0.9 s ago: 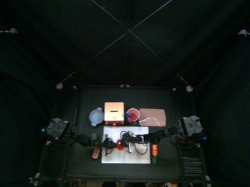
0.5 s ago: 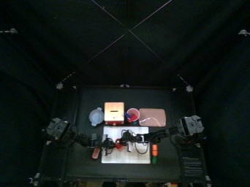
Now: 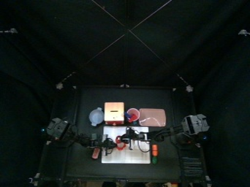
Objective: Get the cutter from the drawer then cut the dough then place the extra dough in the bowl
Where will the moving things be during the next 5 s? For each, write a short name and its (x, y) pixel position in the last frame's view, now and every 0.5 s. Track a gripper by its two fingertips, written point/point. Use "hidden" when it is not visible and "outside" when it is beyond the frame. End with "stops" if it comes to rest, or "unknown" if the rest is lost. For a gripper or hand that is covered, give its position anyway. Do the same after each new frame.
red dough ring: (121, 144) (121, 144) (121, 144) (120, 145) (120, 145) (119, 144) (116, 141) (113, 137) (105, 129) (97, 118) (95, 116)
round dough cutter: (119, 139) (132, 138) stops
robot's left gripper: (117, 142)/(117, 148) (117, 142)/(117, 149) (118, 141)/(117, 150) (118, 141)/(117, 149) (119, 135)/(119, 142) (121, 136)/(121, 144) (121, 137)/(121, 142) (116, 134)/(116, 139) (106, 122)/(106, 126) (96, 113)/(97, 118) (95, 111)/(96, 118)
robot's right gripper: (119, 142)/(119, 138) (129, 140)/(130, 136) (131, 141)/(132, 137) (132, 142)/(132, 136) (131, 142)/(131, 137) (131, 143)/(131, 137) stops

